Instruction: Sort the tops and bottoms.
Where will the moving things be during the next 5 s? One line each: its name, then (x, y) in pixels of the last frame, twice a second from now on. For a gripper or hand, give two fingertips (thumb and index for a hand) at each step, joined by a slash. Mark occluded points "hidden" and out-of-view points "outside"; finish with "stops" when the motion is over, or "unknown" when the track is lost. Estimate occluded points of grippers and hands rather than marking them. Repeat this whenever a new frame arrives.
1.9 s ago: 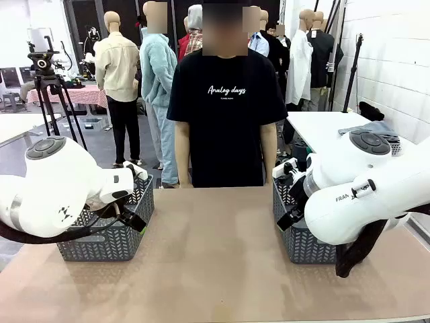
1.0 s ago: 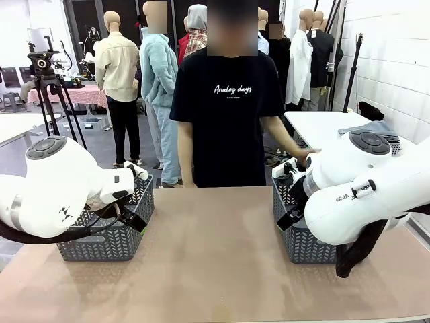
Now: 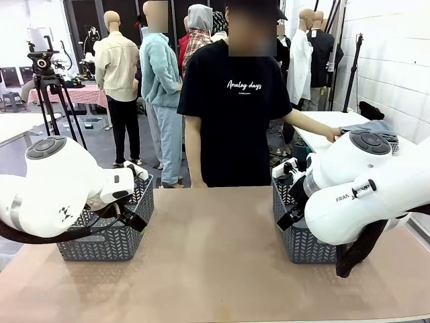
translucent plastic basket: (368, 143) (354, 128) (271, 133) (238, 142) (220, 151) (212, 160) (196, 148) (210, 160) (209, 206) (202, 197) (189, 164)
white top with black trim: hidden (359, 127) (272, 129) (237, 139) (220, 147) (215, 154) (205, 148) hidden hidden hidden (207, 217)
light blue denim garment: (368, 130) (354, 116) (275, 116) (241, 124) (226, 133) (225, 141) (219, 143) (223, 176) (215, 219) stops
gray perforated basket: (101, 217) (101, 217) (105, 223) (107, 227) stops
hand on the left: (207, 195)/(204, 205) (219, 186)/(216, 196) (228, 129)/(239, 153) (201, 131)/(204, 154) (188, 132)/(185, 154) (185, 135)/(179, 153) (165, 131)/(177, 146) (212, 116)/(208, 126) (221, 160)/(216, 168) (203, 148)/(196, 157) (171, 121)/(165, 134)
hand on the right: (343, 129)/(337, 141) (323, 111)/(318, 122) (306, 110)/(309, 122) (274, 121)/(276, 138) (258, 129)/(261, 149) (254, 135)/(259, 155) (222, 131)/(228, 152) (235, 161)/(232, 178) (226, 181)/(225, 196) (215, 174)/(215, 187) (221, 180)/(227, 185)
robot's left gripper: (141, 231)/(121, 217) (143, 233)/(122, 220) (163, 236)/(137, 224) (174, 240)/(146, 230) (173, 240)/(145, 229) (170, 236)/(142, 226) (139, 213)/(115, 203) (115, 197)/(93, 192) stops
robot's right gripper: (302, 212)/(281, 227) (300, 211)/(278, 226) (285, 211)/(259, 223) (275, 217)/(247, 227) (277, 216)/(249, 227) (279, 212)/(251, 222) (320, 187)/(290, 194) (347, 185)/(315, 189) stops

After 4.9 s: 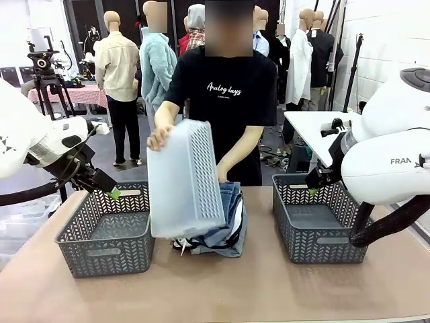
translucent plastic basket: (186, 178) (199, 105) hidden hidden hidden hidden hidden hidden hidden hidden hidden
hand on the left: (174, 127)/(165, 141) (161, 97)/(168, 106) (215, 111)/(220, 120) (268, 125)/(273, 134) (281, 129)/(284, 138) (275, 133)/(278, 140) (248, 159)/(247, 164) (219, 179)/(214, 186) (208, 181)/(205, 191) (211, 184)/(207, 193) (213, 185)/(209, 194)
hand on the right: (216, 183)/(222, 188) (242, 168)/(245, 173) (281, 150)/(284, 158) (320, 132)/(323, 142) (320, 134)/(320, 142) (301, 161)/(304, 168) (290, 177)/(294, 185) (285, 180)/(289, 189) (283, 181)/(286, 190) (287, 183)/(290, 192) (290, 185)/(293, 194)

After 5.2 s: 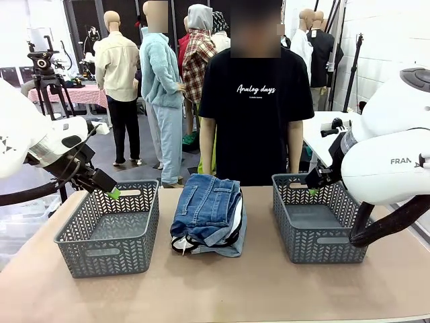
hand on the left: (212, 184)/(209, 194) (204, 185)/(201, 195) (196, 187)/(192, 196) (188, 188)/(184, 197) (187, 188)/(183, 197) outside outside outside outside outside outside
hand on the right: (290, 185)/(294, 194) (282, 185)/(285, 194) (273, 185)/(276, 194) (264, 186)/(267, 194) outside outside outside outside (265, 183)/(267, 191) stops
robot's left gripper: (115, 196)/(93, 189) (115, 196)/(93, 189) (156, 179)/(134, 173) (199, 199)/(177, 192) (196, 195)/(174, 188) (210, 200)/(190, 191) (208, 201)/(188, 192) (198, 202)/(177, 195) (203, 205)/(182, 199) (200, 205)/(188, 201) (195, 202)/(192, 201)

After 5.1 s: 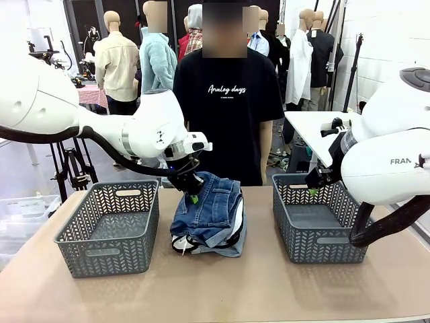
dark blue denim shorts: (205, 209) (202, 185) (198, 168) (192, 159) (187, 151) (184, 142) (181, 133) stops
hand on the right: (263, 181)/(265, 188) outside outside outside outside outside outside (326, 135)/(327, 147) (320, 138)/(323, 152) (316, 139)/(320, 155) (315, 139)/(320, 155)
robot's left gripper: (194, 201)/(192, 201) (195, 170)/(193, 169) (190, 141)/(188, 140) (191, 142)/(189, 142) (175, 109)/(173, 108) stops
robot's right gripper: (345, 187)/(313, 191) (345, 187)/(313, 191) (345, 187)/(313, 191) (345, 187)/(313, 191) (345, 187)/(313, 191) (345, 187)/(313, 191) (345, 187)/(313, 191) (345, 187)/(313, 191) (345, 187)/(313, 191) (345, 187)/(313, 191) (353, 182)/(320, 186)

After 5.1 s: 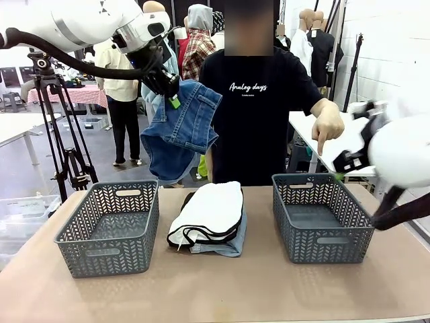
dark blue denim shorts: (181, 131) (181, 131) (203, 127) (225, 125) (239, 127) (268, 136) (339, 156) (353, 184) (323, 195) (316, 209) (315, 215)
robot's left gripper: (176, 106)/(175, 105) (176, 105)/(175, 105) (178, 106)/(176, 105) (235, 92)/(233, 92) (236, 94)/(234, 94) (273, 103)/(271, 104) (333, 116)/(331, 117) (354, 153)/(352, 154) (325, 169)/(322, 169) (322, 191)/(320, 190) (318, 205)/(315, 204)
robot's right gripper: (367, 177)/(333, 179) outside/(408, 170) outside/(408, 179) stops

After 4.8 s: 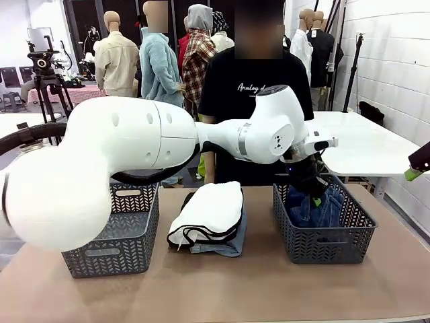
hand on the left: (215, 190)/(211, 199) (214, 190)/(210, 199) (213, 190)/(209, 199) (213, 190)/(209, 199) (212, 190)/(208, 199) (213, 190)/(209, 199) (213, 190)/(209, 199) (212, 190)/(208, 199) (208, 189)/(204, 198) (205, 188)/(201, 197) (203, 188)/(198, 196)
hand on the right: outside outside outside outside outside outside (289, 184)/(292, 193) (287, 184)/(290, 192) (283, 183)/(286, 192) (279, 183)/(282, 191) (276, 182)/(279, 191)
robot's left gripper: (319, 202)/(317, 201) (323, 201)/(312, 197) (326, 193)/(303, 186) (329, 195)/(303, 187) (329, 195)/(303, 187) (316, 186)/(291, 177) (250, 167)/(230, 154) (209, 154)/(190, 143) (210, 156)/(190, 145) (173, 167)/(157, 155) (134, 152)/(120, 138)
robot's right gripper: outside/(409, 177) outside/(409, 177) outside/(409, 177) outside/(409, 177) outside/(409, 177) outside/(409, 177) outside/(409, 177) outside/(410, 177) outside/(410, 177) outside/(410, 177) (412, 184)/(377, 181)

